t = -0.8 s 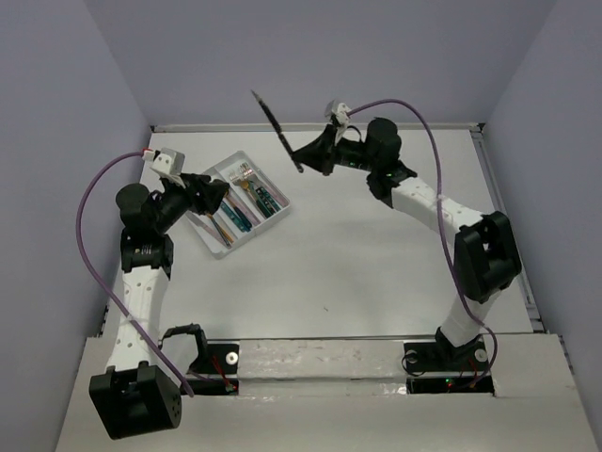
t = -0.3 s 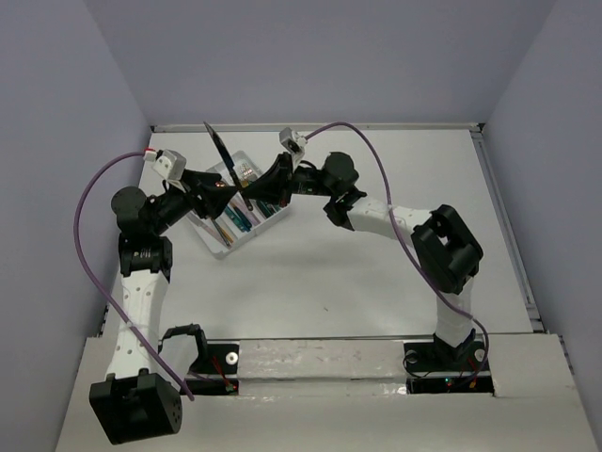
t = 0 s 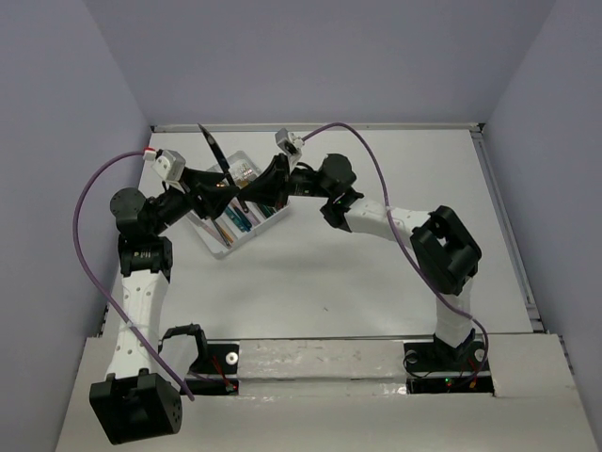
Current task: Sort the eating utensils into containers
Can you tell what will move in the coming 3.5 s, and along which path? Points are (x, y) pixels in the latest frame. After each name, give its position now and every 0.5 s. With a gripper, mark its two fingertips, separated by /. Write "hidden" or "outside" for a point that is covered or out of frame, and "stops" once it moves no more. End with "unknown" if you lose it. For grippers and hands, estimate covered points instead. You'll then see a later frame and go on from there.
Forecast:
dark-handled table knife: (223, 168) (196, 165) (179, 180) (183, 200) (187, 210) (190, 212) (204, 216) (207, 218)
robot's left gripper: (224, 174)/(239, 186) (232, 179)/(232, 179) (189, 187)/(189, 187) (192, 209)/(192, 209) (197, 217)/(198, 217) (200, 220)/(201, 219) (198, 221)/(206, 215) (170, 200)/(183, 193)
robot's right gripper: (237, 195)/(237, 195) (232, 195)/(232, 195) (251, 205)/(260, 184) (265, 214)/(278, 193) (271, 216)/(287, 196) (273, 216)/(290, 195) (277, 214)/(295, 195) (322, 194)/(346, 184)

